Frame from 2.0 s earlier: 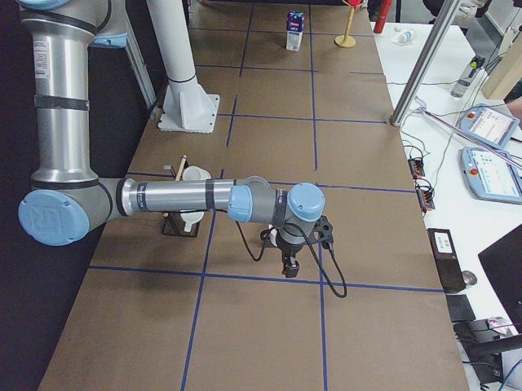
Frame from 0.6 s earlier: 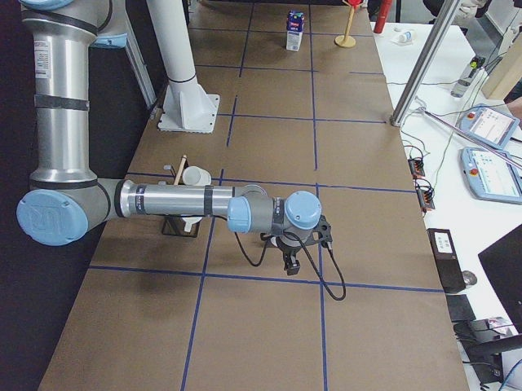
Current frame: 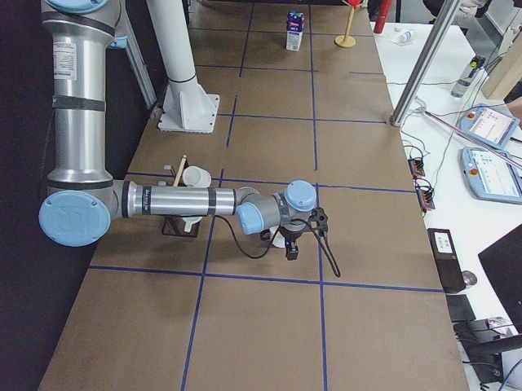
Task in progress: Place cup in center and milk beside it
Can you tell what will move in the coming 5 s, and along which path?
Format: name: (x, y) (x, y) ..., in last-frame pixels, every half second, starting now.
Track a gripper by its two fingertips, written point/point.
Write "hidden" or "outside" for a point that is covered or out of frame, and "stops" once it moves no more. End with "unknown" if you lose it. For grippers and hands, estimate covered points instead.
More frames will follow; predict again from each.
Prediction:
white cup: (278, 235) (280, 222) (286, 192) (291, 160) (296, 126) (299, 117) (302, 116) stops
left black gripper: (292, 259)/(289, 250) (296, 244)/(292, 236) (300, 206)/(296, 200) (304, 169)/(300, 164) (304, 132)/(303, 127) (306, 119)/(305, 115) (307, 115)/(307, 110) (311, 120)/(311, 114) (314, 133)/(314, 126) (310, 136)/(310, 129) (309, 136)/(309, 129)

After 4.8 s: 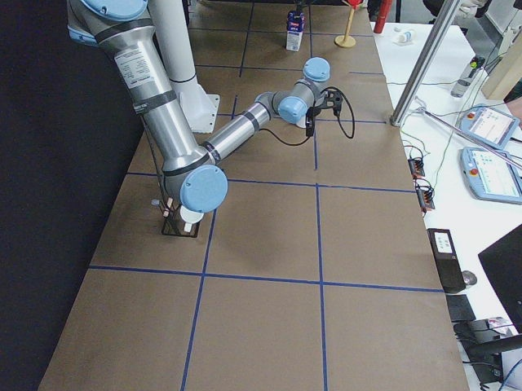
blue and white milk carton: (294, 31) (294, 31) (296, 36) (299, 53) (303, 70) hidden hidden hidden hidden (304, 93) (304, 93)
left black gripper: (309, 136)/(309, 129) (308, 136)/(308, 129) (307, 136)/(307, 129) (307, 138)/(307, 130) (306, 139)/(306, 132) (305, 139)/(306, 132) (305, 139)/(306, 132) (305, 140)/(305, 133) (305, 140)/(305, 133) (316, 141)/(315, 134) (327, 177)/(325, 170)
right black gripper: (299, 16)/(299, 11) (298, 17)/(298, 12) (299, 22)/(299, 17) (304, 40)/(304, 35) (310, 57)/(310, 52) (311, 69)/(311, 64) (311, 78)/(311, 73) (313, 70)/(313, 64) (316, 44)/(316, 37) (318, 18)/(318, 12) outside

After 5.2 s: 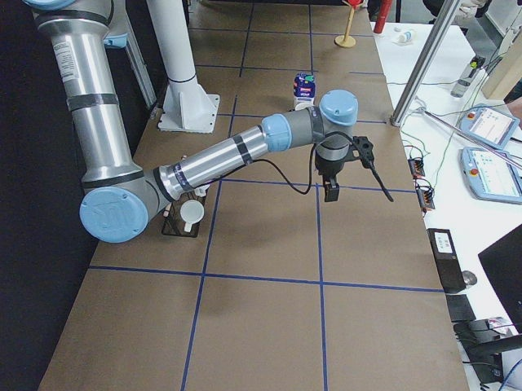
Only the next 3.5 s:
left black gripper: (331, 201)/(329, 195) (310, 231)/(309, 226) (297, 246)/(296, 242) (293, 249)/(292, 245) (291, 250)/(290, 246) (290, 252)/(288, 248) (290, 257)/(287, 253) (290, 262)/(287, 258)

